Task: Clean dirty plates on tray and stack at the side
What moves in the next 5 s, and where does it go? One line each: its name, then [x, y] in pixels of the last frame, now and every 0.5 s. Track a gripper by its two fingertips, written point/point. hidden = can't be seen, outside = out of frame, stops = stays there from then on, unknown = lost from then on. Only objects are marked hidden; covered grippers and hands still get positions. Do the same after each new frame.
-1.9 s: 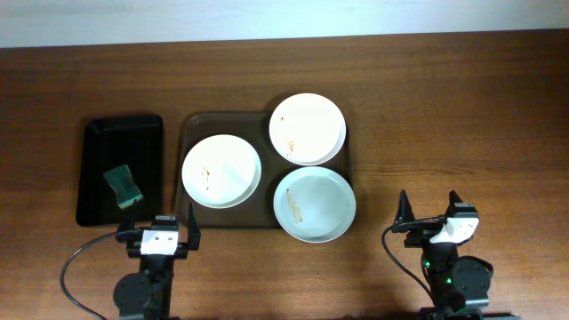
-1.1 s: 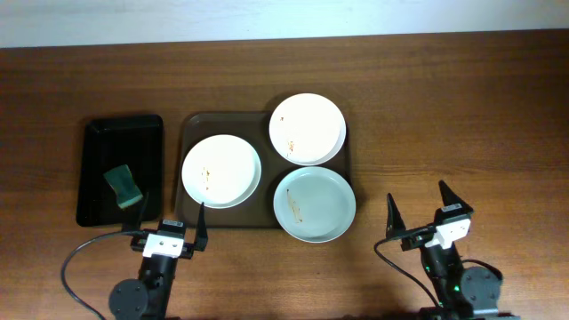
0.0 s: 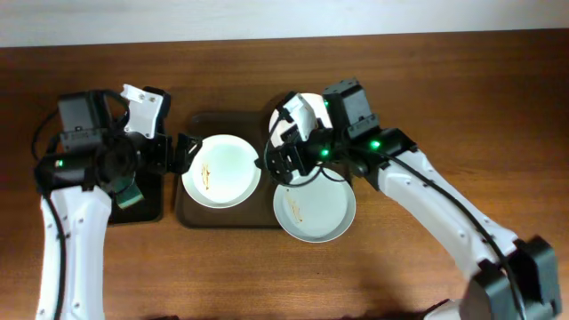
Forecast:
green sponge: [123, 186] [123, 186] [123, 186] [123, 186] [133, 182] [169, 155] [186, 158] [203, 162] [196, 179] [203, 172] [188, 133]
robot's left gripper: [158, 133]/[198, 143] [116, 157]/[161, 143] [86, 201]/[125, 174] [101, 198]/[133, 176] [124, 186]/[125, 186] [185, 147]/[185, 147] [212, 167]/[212, 167] [210, 182]/[210, 182] [195, 171]/[195, 171] [205, 161]/[205, 161] [189, 121]/[189, 121]
robot's right gripper: [257, 163]/[281, 138] [247, 157]/[269, 157] [249, 164]/[262, 163] [255, 165]/[257, 165] [255, 166]/[257, 166] [256, 164]/[258, 164] [256, 164]/[256, 164] stops

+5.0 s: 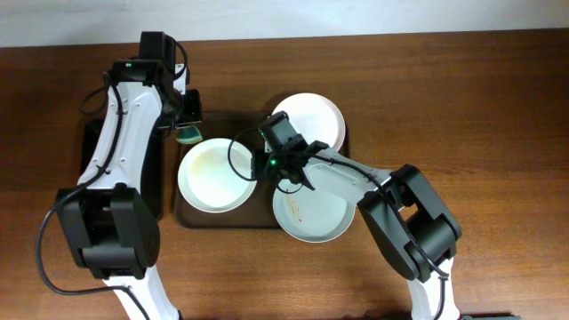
cream white plate: [217, 175] [265, 153] [275, 110] [338, 114] [401, 118] [430, 155] [442, 155] stops
pale blue plate: [314, 204] [314, 204] [314, 204] [314, 204] [314, 204] [314, 204] [314, 204] [314, 204] [312, 204] [265, 192] [234, 186]
robot's right gripper: [254, 167]/[254, 167] [298, 139]/[299, 139] [300, 124]/[300, 124] [287, 128]/[288, 128] [415, 112]/[416, 112] [468, 172]/[468, 172] [433, 147]/[453, 160] [338, 203]/[355, 204] [344, 206]/[353, 206] [317, 202]/[317, 202] [267, 183]/[280, 184]

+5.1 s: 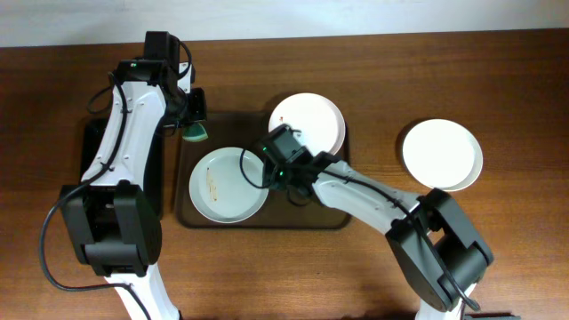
green sponge: [195, 132] [196, 137] [208, 188] [216, 176] [225, 166] [231, 172] [232, 176] [230, 179] [217, 203] [201, 183] [231, 190]
pale blue plate: [229, 185] [227, 185] [227, 183] [227, 181] [228, 178] [228, 181] [228, 182] [229, 182] [229, 181] [224, 174] [225, 176]
robot's left gripper: [195, 119]/[195, 119] [197, 124]/[197, 124] [211, 180]/[211, 180] [214, 167]/[214, 167] [227, 153]/[227, 153] [219, 182]/[219, 182] [207, 167]/[207, 167] [237, 170]/[237, 170] [215, 199]/[215, 199] [194, 172]/[194, 172] [238, 170]/[238, 170]
robot's right gripper: [268, 173]/[280, 174] [263, 176]/[264, 176] stops

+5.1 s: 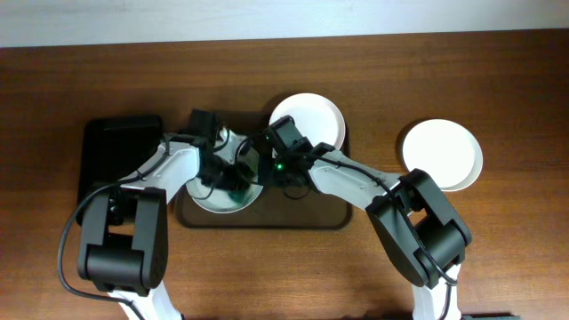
green sponge: [236, 191] [243, 172] [207, 196] [219, 181] [207, 184] [209, 188] [197, 188] [199, 194] [200, 169] [190, 150] [188, 151]
pale blue plate: [225, 177] [225, 180] [225, 180] [225, 180] [224, 182] [223, 185] [223, 186] [224, 186] [228, 182] [244, 173] [279, 154]
robot's left gripper: [247, 186]/[247, 186] [244, 166]/[244, 166] [205, 193]/[205, 193] [235, 169]/[235, 169] [196, 199]/[196, 199] [225, 171]/[225, 171] [195, 185]/[195, 185] [204, 186]/[204, 186] [195, 147]/[195, 147] [191, 139]/[191, 139] [189, 140]/[189, 140]
robot's right gripper: [263, 175]/[264, 175] [264, 175]/[264, 175] [264, 175]/[264, 175] [264, 175]/[264, 175] [262, 176]/[262, 176] [262, 177]/[262, 177] [261, 177]/[261, 177] [264, 175]/[264, 175] [262, 176]/[269, 176] [268, 180]/[268, 180] [318, 147]/[319, 147]

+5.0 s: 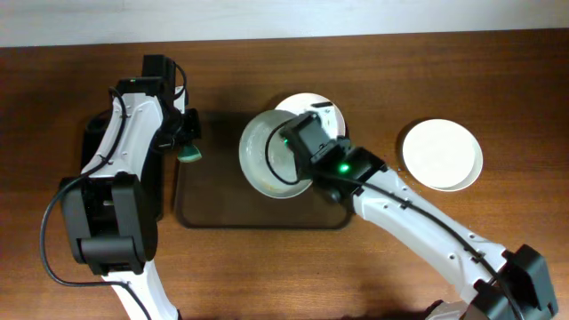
green sponge: [188, 151] [188, 151] [175, 155] [141, 164] [142, 175] [144, 182] [155, 167] [169, 147] [183, 143] stops
pale blue plate: [279, 154] [277, 141] [276, 134] [273, 137] [268, 140] [262, 142] [281, 133] [307, 122] [414, 128] [442, 154] [442, 154]
robot's left gripper: [189, 140]/[189, 140] [189, 140]/[189, 140] [189, 139]/[189, 139] [131, 155]/[131, 155] [141, 167]/[141, 167] [142, 170]/[142, 170] [130, 140]/[130, 140] [170, 135]/[170, 135] [184, 131]/[184, 131] stops
robot's right gripper: [318, 147]/[319, 147] [323, 139]/[323, 139] [303, 134]/[303, 134] [298, 134]/[298, 134] [292, 136]/[292, 136] [290, 137]/[290, 137] [290, 131]/[290, 130] [349, 119]/[349, 119] [478, 150]/[478, 150] [464, 162]/[483, 174] [374, 107]/[393, 113]

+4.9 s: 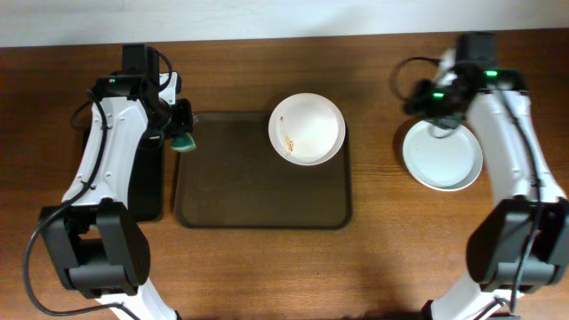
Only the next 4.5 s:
green sponge: [183, 140] [183, 140] [183, 140] [183, 141] [183, 142] [196, 145] hidden hidden hidden hidden
pinkish white plate: [307, 129] [307, 129] [290, 141] [273, 161] [256, 180] [252, 165] [249, 164] [247, 162] [249, 165] [251, 177]
robot's left gripper: [184, 129]/[184, 129] [184, 129]/[184, 129] [184, 129]/[184, 129] [184, 129]/[184, 129] [184, 130]/[184, 130] [199, 133]/[199, 133] [229, 147]/[229, 147] [226, 125]/[226, 125] [228, 127]/[228, 127] [220, 156]/[220, 156]
robot's right gripper: [401, 106]/[421, 114] [340, 129]/[351, 132] [325, 146]/[325, 146] [291, 176]/[298, 177] [288, 163]/[296, 162] [288, 166]/[288, 166] stops

